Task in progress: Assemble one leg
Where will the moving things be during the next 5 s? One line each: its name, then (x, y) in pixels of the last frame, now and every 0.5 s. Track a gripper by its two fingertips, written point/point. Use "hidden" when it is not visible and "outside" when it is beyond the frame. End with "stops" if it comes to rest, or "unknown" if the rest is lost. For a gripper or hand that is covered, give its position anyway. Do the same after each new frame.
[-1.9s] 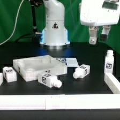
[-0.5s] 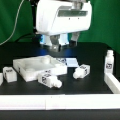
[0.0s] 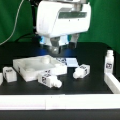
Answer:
white table leg with tags: (49, 80) (49, 80) (48, 81) (44, 82) (36, 84) (33, 85) stops
gripper: (55, 55)/(68, 51) (48, 77)/(60, 71) (46, 86)/(58, 79) (48, 84)/(55, 80) (43, 84)/(43, 84) (36, 86)/(36, 86) (42, 85)/(49, 80) (58, 78)/(70, 72) (69, 70)/(85, 67) (71, 70)/(89, 68) (72, 69)/(91, 68)

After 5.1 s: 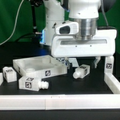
white table leg with tags: (82, 71) (82, 71) (82, 71) (82, 69) (81, 64) (82, 63) stops
gripper: (72, 69)/(92, 68) (72, 68)/(92, 68) (72, 73)/(90, 74) (77, 73)/(85, 74) (78, 65)/(85, 66) (78, 65)/(85, 65) (74, 63)/(87, 63) (59, 51)/(77, 51) (59, 52)/(77, 52) (37, 57)/(55, 56) (32, 63)/(50, 61)

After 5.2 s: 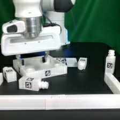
white square tabletop: (40, 67) (40, 67) (40, 67) (46, 66) (52, 64) (64, 67) (73, 70) (80, 76) (85, 81) (86, 82) (87, 84)
gripper: (24, 65)/(42, 62) (17, 69)/(34, 66) (18, 70)/(32, 68) (23, 69)/(26, 69) (29, 64)/(31, 64) (40, 64)/(42, 64) (46, 65)/(48, 65) (54, 69)/(56, 69) (56, 77)/(58, 77) (57, 81)/(59, 81) (58, 86)/(60, 86)

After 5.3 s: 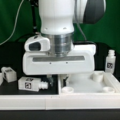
white table leg with tags: (32, 84) (29, 84) stops
gripper: (58, 86)/(60, 86) (47, 74)/(66, 73) (45, 72)/(67, 70) (21, 72)/(41, 67) (17, 71)/(37, 67) (18, 71)/(38, 66) (14, 72)/(34, 67) (13, 72)/(33, 67) (4, 73)/(24, 69) (4, 76)/(23, 72) (6, 79)/(25, 75)

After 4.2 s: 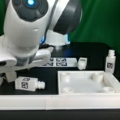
white table leg with tags: (9, 74) (9, 74) (10, 74) (12, 73) hidden (11, 73) (11, 73) (11, 73) (12, 72) (16, 71) (23, 71)
gripper: (4, 74)/(24, 70) (5, 78)/(24, 74) (6, 79)/(25, 75) (10, 78)/(21, 76) (16, 77)/(16, 77) (18, 70)/(18, 70) (11, 72)/(28, 68) (9, 77)/(25, 69) (9, 77)/(25, 70) (13, 75)/(20, 72) (19, 74)/(28, 73)

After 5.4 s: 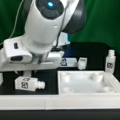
white table leg with tags: (27, 71) (31, 68) (31, 68) (34, 63) (31, 66) (31, 66) (31, 66) (31, 66) (33, 62) (39, 50) (38, 53)
gripper: (21, 74)/(30, 74) (25, 71)/(34, 72) (25, 71)/(34, 72) (30, 65)/(38, 67) (26, 68)/(34, 70) (23, 68)/(37, 71) (22, 65)/(37, 70) (22, 64)/(38, 68) (27, 65)/(34, 67) (35, 50)/(43, 52) (34, 53)/(42, 55)

